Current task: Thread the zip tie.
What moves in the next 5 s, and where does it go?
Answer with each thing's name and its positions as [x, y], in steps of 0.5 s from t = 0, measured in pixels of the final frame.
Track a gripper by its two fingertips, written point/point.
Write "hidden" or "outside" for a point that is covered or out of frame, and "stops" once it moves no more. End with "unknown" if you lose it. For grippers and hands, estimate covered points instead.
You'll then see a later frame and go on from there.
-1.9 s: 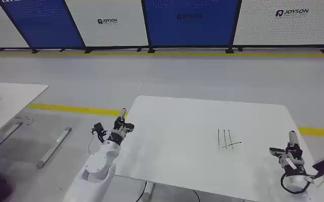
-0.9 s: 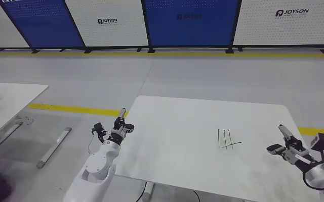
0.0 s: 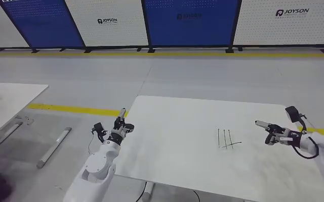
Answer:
robot's right gripper: [256, 122]/[266, 139] [255, 127]/[266, 142] [247, 140]/[260, 145] [243, 139]/[251, 143] [238, 140]/[248, 146] [238, 140]/[248, 148] [237, 139]/[248, 147] [233, 139]/[244, 148] [233, 140]/[240, 147] [235, 141]/[239, 146] [236, 141]/[240, 146]

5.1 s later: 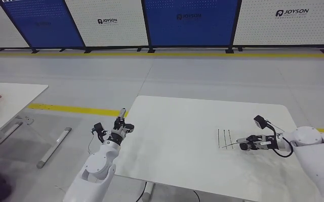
black zip tie: [232, 145] [232, 145] [232, 143] [232, 140] [233, 139] [219, 132] [214, 130] [206, 129] [204, 128] [194, 123] [192, 124]
robot's left gripper: [130, 125]/[124, 107] [130, 125]/[124, 107] [130, 125]/[124, 107] [130, 125]/[124, 107] [130, 125]/[124, 107] [130, 125]/[124, 107] [130, 124]/[124, 107] [151, 125]/[145, 108] [153, 129]/[150, 112] [174, 139]/[180, 126] [179, 139]/[184, 126]
robot's right gripper: [236, 141]/[240, 145] [236, 141]/[239, 145] [238, 143]/[238, 143] [239, 139]/[239, 139] [241, 139]/[241, 139] [228, 133]/[228, 133] [222, 131]/[222, 131] [214, 130]/[214, 130] [211, 129]/[211, 129] [201, 124]/[201, 124] [196, 127]/[196, 127]

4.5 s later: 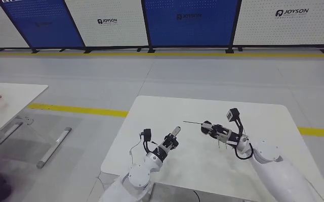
black zip tie: [194, 123] [192, 124] [189, 126] stops
robot's left gripper: [174, 139]/[180, 126] [179, 139]/[184, 126] [184, 139]/[189, 126] [185, 132]/[189, 118] [180, 131]/[184, 117] [183, 132]/[188, 119] [187, 125]/[188, 119] [189, 123]/[189, 122] [187, 128]/[189, 119] [187, 126]/[188, 120] [188, 123]/[188, 123]
robot's right gripper: [201, 124]/[201, 124] [196, 127]/[196, 127] stops

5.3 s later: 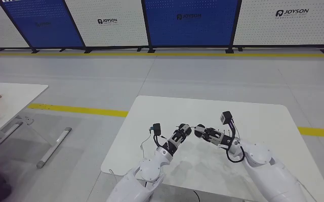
black zip tie: [188, 127] [188, 126] [188, 126] [185, 125] [180, 126] [178, 129] [179, 129] [179, 128] [180, 128] stops
robot's left gripper: [189, 124]/[189, 124] [186, 130]/[189, 121] [188, 124]/[188, 124] [188, 123]/[188, 123] [179, 126]/[179, 126] [178, 123]/[178, 122] [170, 120]/[170, 120] [173, 121]/[172, 121] [183, 131]/[183, 130] [185, 132]/[185, 132] [183, 127]/[183, 127]
robot's right gripper: [194, 128]/[194, 128] [194, 128]/[194, 128] [194, 128]/[194, 128] [194, 127]/[194, 128] [211, 122]/[207, 135] stops

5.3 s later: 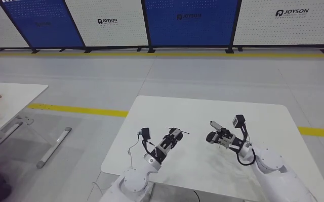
black zip tie: [178, 131] [180, 134] [182, 135] stops
robot's left gripper: [180, 128]/[180, 128] [183, 132]/[183, 132] [185, 134]/[185, 134] stops
robot's right gripper: [211, 122]/[207, 136] [211, 122]/[207, 136] [211, 122]/[207, 136] [210, 120]/[210, 132] [214, 121]/[229, 134] [215, 127]/[226, 137] [216, 127]/[229, 138] [214, 141]/[235, 139] [216, 144]/[238, 141] [215, 145]/[237, 139] [212, 139]/[236, 138]

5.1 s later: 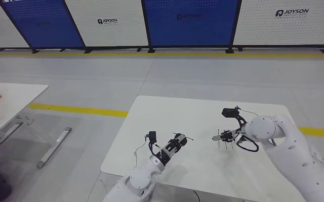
robot's right gripper: [212, 139]/[236, 138] [213, 134]/[239, 136] [215, 136]/[234, 138] [217, 138]/[231, 140] [217, 139]/[231, 141] [219, 139]/[228, 140] [219, 139]/[228, 141] [220, 139]/[227, 141] [220, 140]/[226, 141] [222, 140]/[223, 140] [222, 138]/[222, 138]

